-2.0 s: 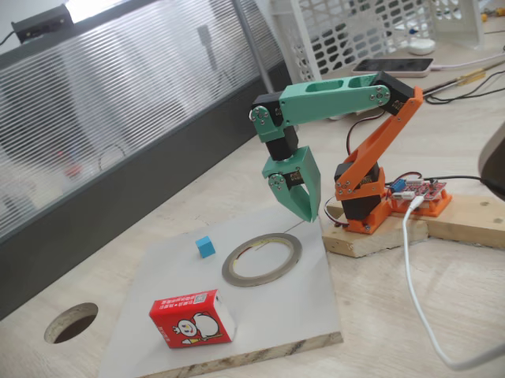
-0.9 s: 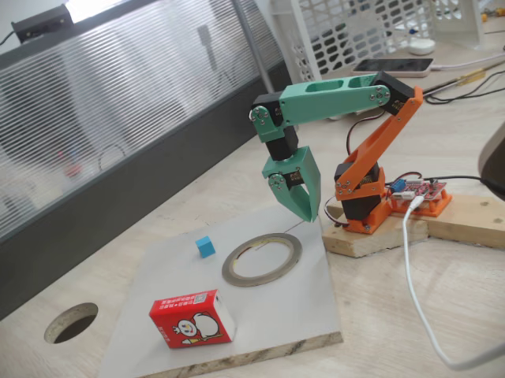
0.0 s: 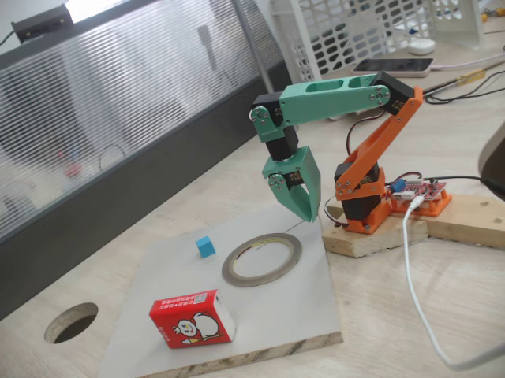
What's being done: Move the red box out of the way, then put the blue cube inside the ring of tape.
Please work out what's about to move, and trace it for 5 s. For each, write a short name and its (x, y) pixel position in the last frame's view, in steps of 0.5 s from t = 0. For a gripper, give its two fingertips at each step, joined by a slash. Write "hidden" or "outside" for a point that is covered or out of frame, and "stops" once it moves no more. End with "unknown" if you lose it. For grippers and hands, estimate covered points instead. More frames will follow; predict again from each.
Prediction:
red box: (193, 319) (193, 319) (193, 319) (193, 319) (193, 319) (193, 319) (193, 319) (193, 319) (191, 332) (190, 345) (189, 358)
green gripper: (310, 222)/(314, 221) (310, 222)/(314, 221) (309, 222)/(313, 221) (297, 223)/(301, 223) (269, 225)/(273, 225) (269, 225)/(273, 225) (253, 225)/(257, 225) (234, 265)/(239, 263) (225, 284)/(230, 283) (216, 304)/(221, 302) (208, 324)/(211, 322)

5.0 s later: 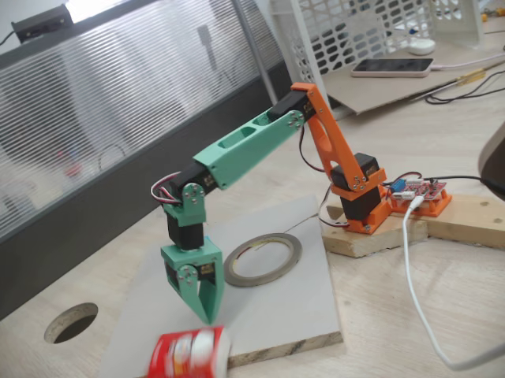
green gripper: (208, 324)/(211, 322) (183, 316)/(186, 314) (164, 261)/(168, 261) (214, 215)/(218, 214) (204, 207)/(208, 207) (202, 206)/(206, 206) (211, 225)/(215, 224) (208, 234)/(214, 232) (201, 238)/(210, 236) (193, 243)/(205, 241) (181, 229)/(220, 231)

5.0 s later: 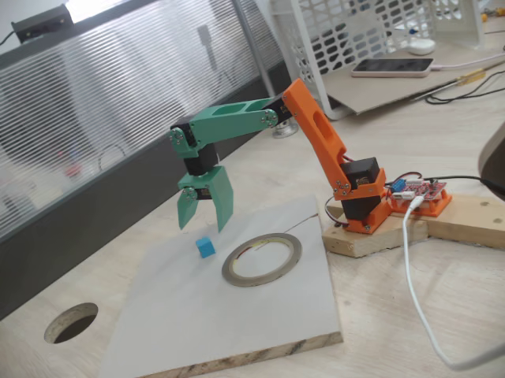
blue cube: (205, 246) (205, 246) (205, 246) (205, 246) (205, 246) (208, 246) (196, 229) (198, 212) (229, 213) (251, 233) (256, 243)
green gripper: (181, 229)/(220, 231) (189, 239)/(229, 240) (174, 232)/(214, 239) (171, 255)/(215, 257) (171, 254)/(215, 256) (192, 258)/(215, 256) (184, 242)/(201, 240) (187, 226)/(204, 221) (223, 230)/(239, 220) (248, 250)/(263, 239) (250, 260)/(266, 251)

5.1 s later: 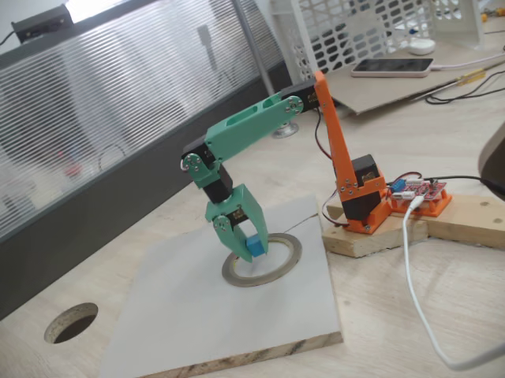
green gripper: (251, 262)/(267, 254) (250, 256)/(266, 248) (250, 256)/(266, 248) (234, 261)/(267, 248) (253, 238)/(276, 230) (273, 216)/(286, 212) (294, 203)/(299, 202) (316, 224)/(321, 222) (312, 240)/(316, 239) stops

